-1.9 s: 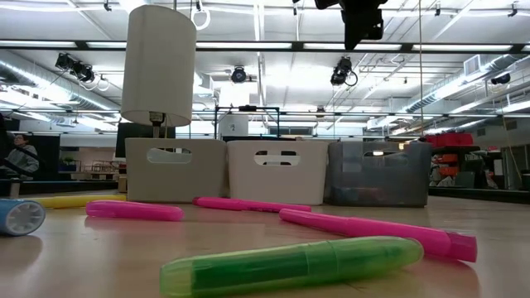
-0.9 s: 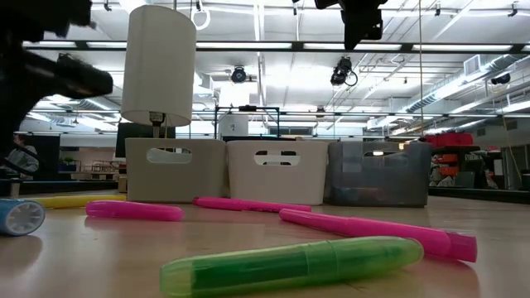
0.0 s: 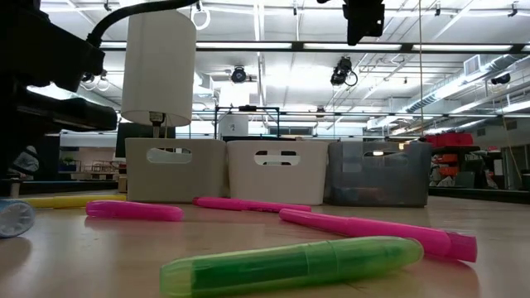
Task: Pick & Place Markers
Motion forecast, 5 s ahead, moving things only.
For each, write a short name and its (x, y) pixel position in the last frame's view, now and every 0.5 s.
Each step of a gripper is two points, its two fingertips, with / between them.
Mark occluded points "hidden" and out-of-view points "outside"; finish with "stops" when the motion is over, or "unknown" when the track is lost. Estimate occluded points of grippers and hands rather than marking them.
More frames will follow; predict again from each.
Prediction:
blue marker: (4, 218) (9, 186) (22, 143) (58, 70) hidden hidden hidden hidden hidden hidden hidden
robot's left gripper: outside outside outside (86, 70)/(71, 58) outside outside outside outside outside outside outside
robot's right gripper: (351, 45)/(351, 45) (354, 42)/(354, 42) (354, 43)/(354, 43) (354, 43)/(354, 43) (351, 35)/(351, 35) (329, 15)/(329, 15) outside outside outside outside outside

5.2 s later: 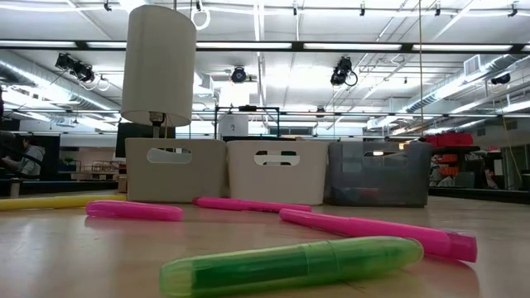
blue marker: hidden hidden hidden hidden hidden (383, 39) (374, 92) (378, 137) (380, 174) (381, 192) (380, 196)
robot's right gripper: outside outside outside outside outside (367, 48)/(371, 49) (358, 96)/(362, 96) (360, 141)/(365, 141) (364, 174)/(369, 174) (363, 193)/(368, 193) (352, 190)/(375, 193)

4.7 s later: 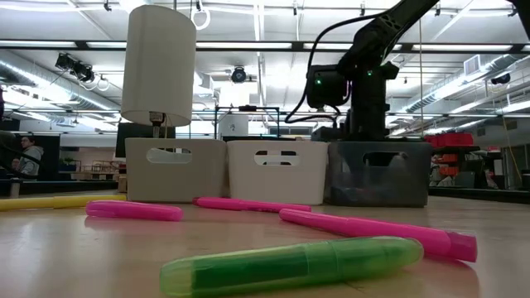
robot's right gripper: (358, 193)/(369, 194) (348, 178)/(370, 182) (331, 131)/(347, 139) (310, 61)/(317, 73) (311, 2)/(311, 22) outside outside outside outside stops

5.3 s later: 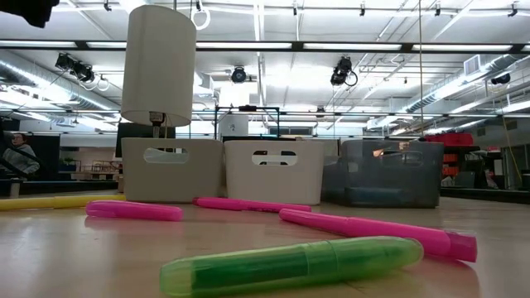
yellow marker: (51, 202) (51, 202) (51, 202) (51, 202) (51, 202) (51, 202) (51, 202) (51, 202) (63, 189) (70, 160) (73, 110)
robot's left gripper: (34, 24)/outside (44, 68)/(45, 55) (46, 109)/(46, 105) outside (25, 192)/(21, 197) (20, 213)/(16, 217) (21, 215)/(15, 220) (20, 218)/(17, 219) (40, 203)/(40, 203) (53, 168)/(54, 166) (60, 116)/(60, 114)

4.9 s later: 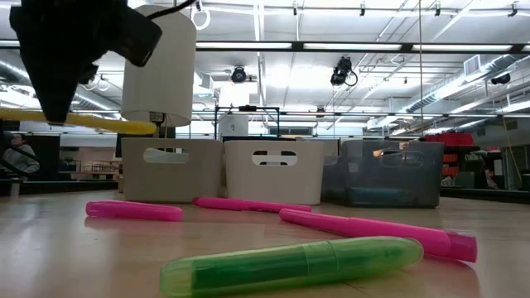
yellow marker: (71, 120) (79, 69) (154, 16) (205, 44) (231, 64) (251, 99) (261, 140) hidden hidden hidden hidden
robot's left gripper: (57, 125)/(58, 123) (66, 71)/(67, 68) (132, 12)/(135, 8) (207, 46)/(210, 44) (232, 65)/(235, 63) (252, 99)/(255, 98) (265, 133)/(268, 132) (263, 163)/(266, 162) (264, 169)/(266, 168) (263, 169)/(266, 168) (257, 171)/(271, 167)

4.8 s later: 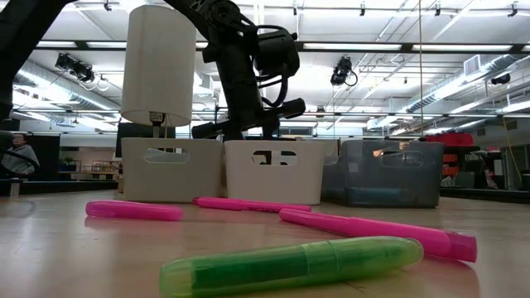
robot's left gripper: (258, 171)/(270, 167) (259, 170)/(273, 166) (273, 154)/(287, 147) (277, 111)/(289, 102) (285, 50)/(291, 34) outside outside outside outside outside outside
robot's right gripper: outside outside outside outside outside outside outside outside outside outside (432, 4)/(428, 17)

